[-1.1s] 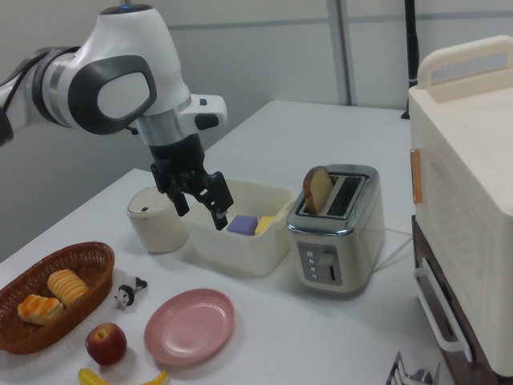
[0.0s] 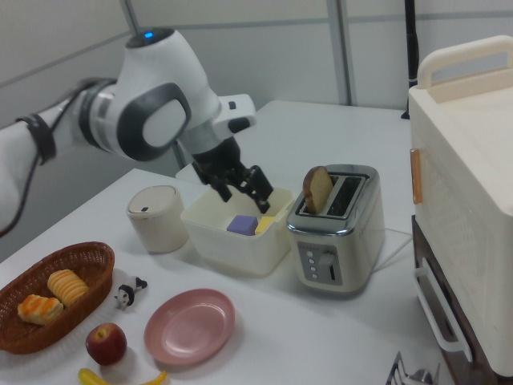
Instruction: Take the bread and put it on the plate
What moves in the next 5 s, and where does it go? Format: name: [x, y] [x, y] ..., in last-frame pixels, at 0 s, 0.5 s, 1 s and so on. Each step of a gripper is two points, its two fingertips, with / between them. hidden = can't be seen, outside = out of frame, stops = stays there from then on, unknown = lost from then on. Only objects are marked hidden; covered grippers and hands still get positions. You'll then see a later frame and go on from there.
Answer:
slice of bread: [319, 202] [319, 202] [320, 194] [323, 175] [325, 155] [307, 155] [279, 165] [250, 184] [219, 227] [188, 270] [179, 308]
gripper: [265, 210]/[231, 200] [308, 209]/[275, 203] [328, 199]/[299, 196] [318, 198]/[314, 198] [318, 163]/[314, 163] [299, 114]/[296, 115] [280, 126]/[277, 126] [238, 179]/[235, 178] [200, 232]/[196, 231] [174, 269]/[170, 269] [179, 283]/[160, 282]

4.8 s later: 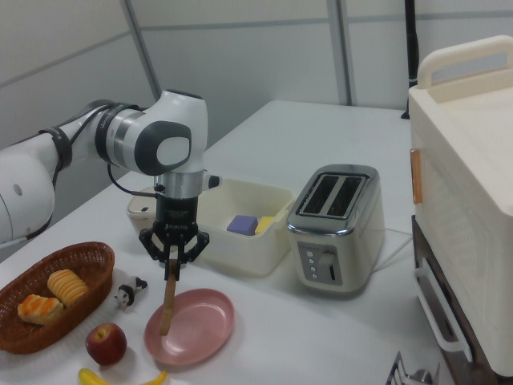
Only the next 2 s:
slice of bread: [169, 297] [194, 326] stops
gripper: [176, 279]/[170, 279] [188, 284]/[145, 283] [213, 277]/[168, 281] [243, 254]/[205, 254] [235, 238]/[206, 228]

